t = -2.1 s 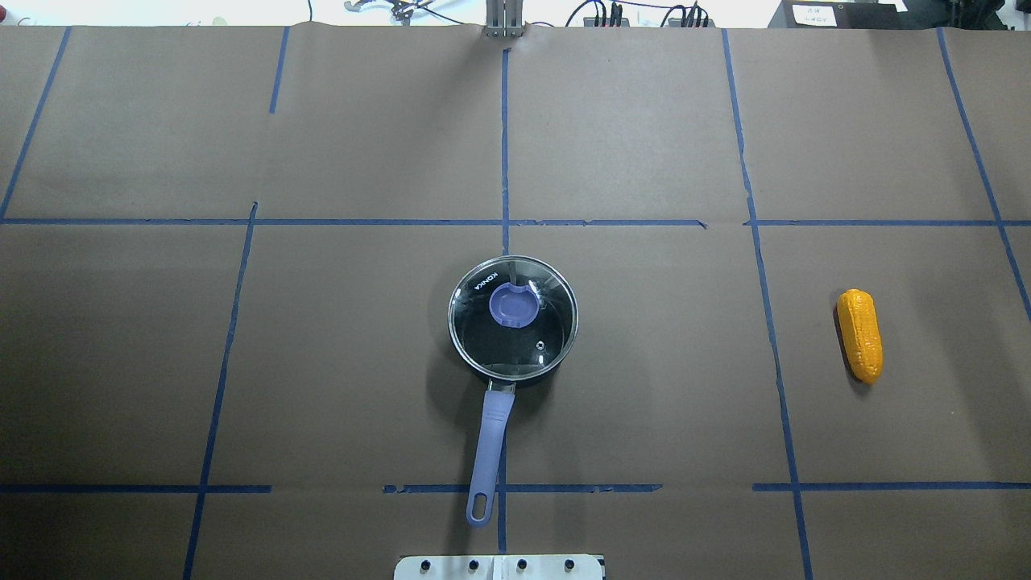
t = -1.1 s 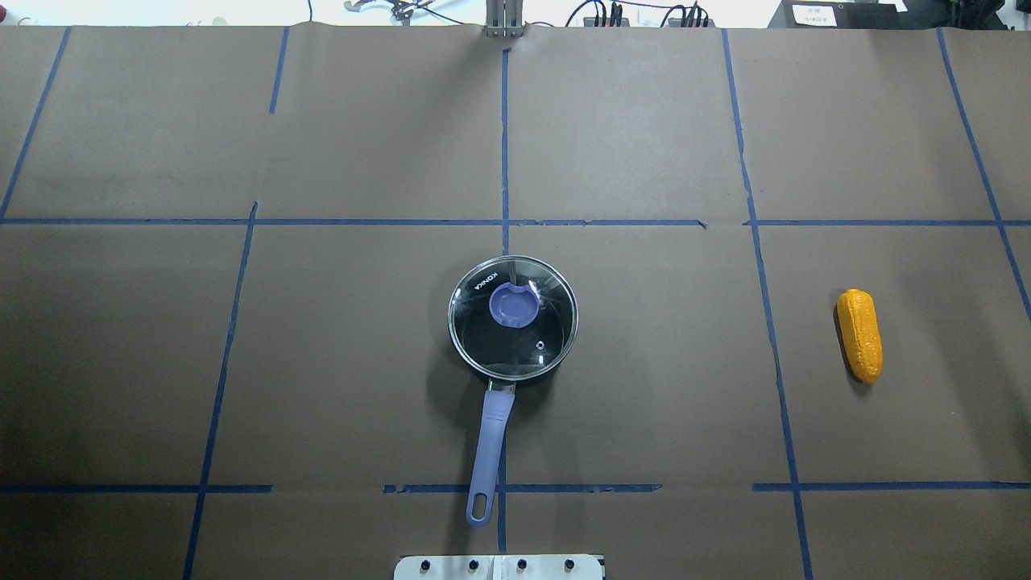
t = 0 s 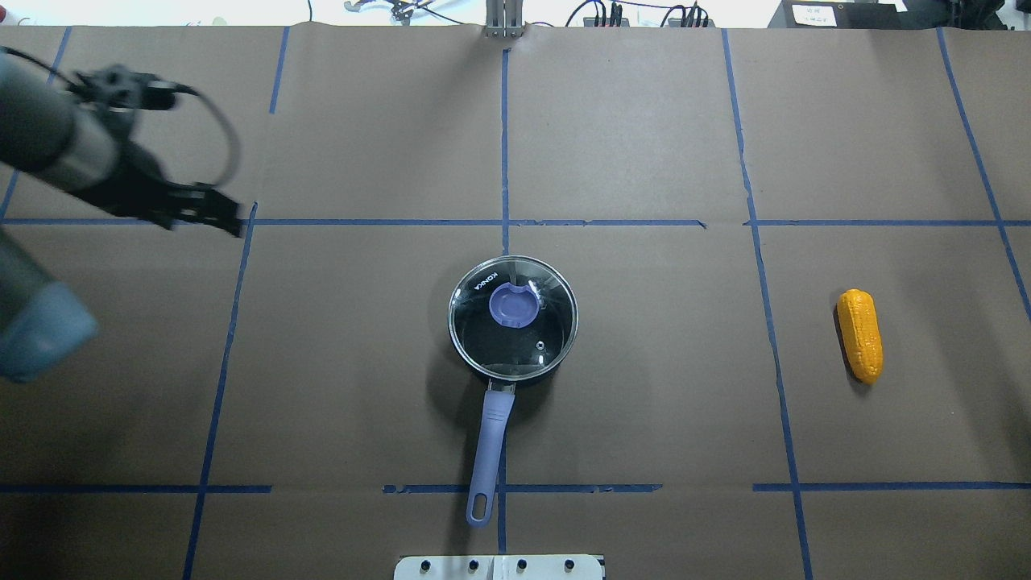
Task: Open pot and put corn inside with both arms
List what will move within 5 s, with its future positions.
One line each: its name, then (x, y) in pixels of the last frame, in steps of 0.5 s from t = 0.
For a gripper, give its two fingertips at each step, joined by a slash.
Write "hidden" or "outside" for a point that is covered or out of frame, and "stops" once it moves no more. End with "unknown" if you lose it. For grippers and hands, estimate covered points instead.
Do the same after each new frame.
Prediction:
glass lid with blue knob: (512, 317) (512, 317) (512, 317) (512, 317) (512, 317) (506, 306) (432, 298) (301, 301) (295, 311) (289, 322) (287, 331)
robot's left gripper: (164, 222)/(226, 230) (381, 285)/(453, 284) (472, 308)/(543, 305) (482, 309)/(551, 306) (488, 311)/(548, 308) (495, 304)/(542, 301) (405, 272)/(455, 274) (276, 286)/(322, 297) (259, 297)/(304, 307) (266, 302)/(311, 311) (259, 320)/(303, 329)

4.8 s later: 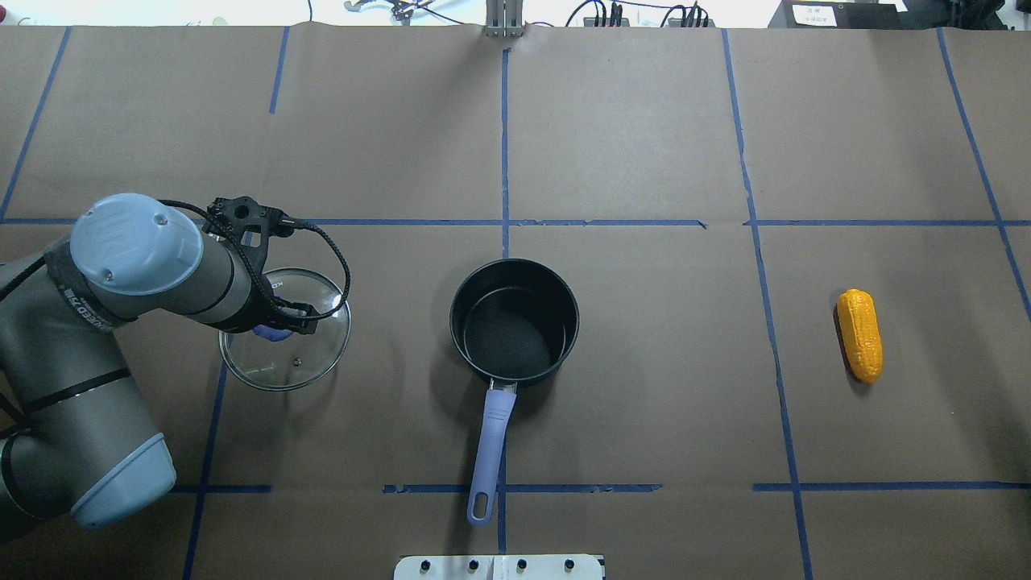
glass lid with blue knob: (285, 329) (290, 337) (294, 345) stops
yellow corn cob: (860, 335) (860, 335) (860, 335) (860, 335) (860, 335) (860, 335) (860, 335) (860, 335) (861, 340) (819, 317) (714, 295)
robot's left gripper: (262, 316)/(306, 325) (259, 325)/(302, 334) (272, 341)/(318, 348) (227, 302)/(289, 313) outside/(18, 194) outside outside outside outside outside outside
robot's right gripper: outside outside outside outside outside (1012, 271)/outside (915, 311)/(975, 310) (834, 308)/(890, 306) (838, 317)/(873, 315) (815, 306)/(841, 304) (687, 254)/(716, 253)

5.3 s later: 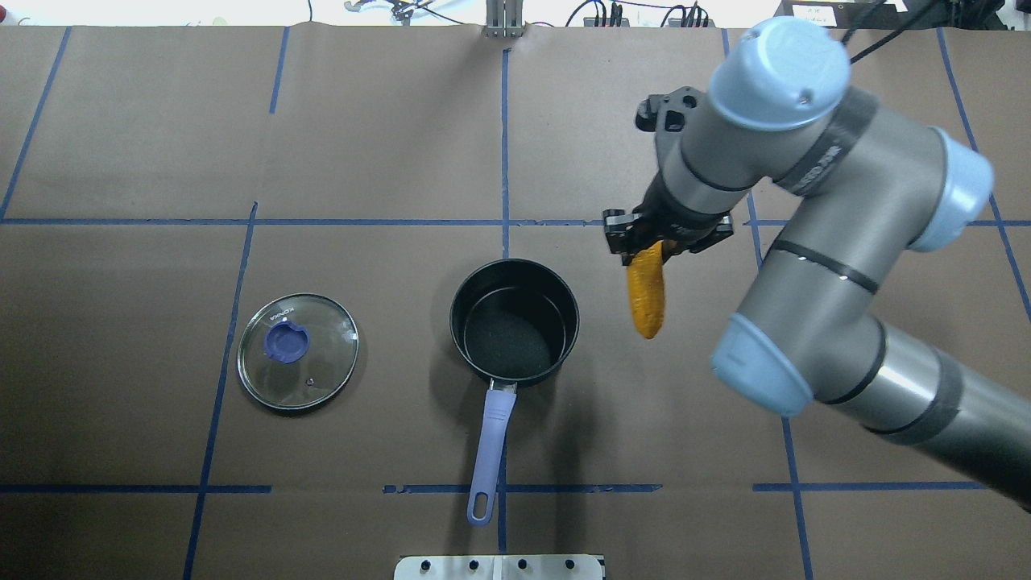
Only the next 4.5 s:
yellow corn cob: (646, 288) (588, 303) (531, 318) (503, 325) stops
robot's right gripper: (625, 260)/(656, 259) (521, 296)/(551, 297) (487, 297)/(531, 298) (522, 234)/(589, 236) (751, 136)/(812, 127) outside outside outside outside outside

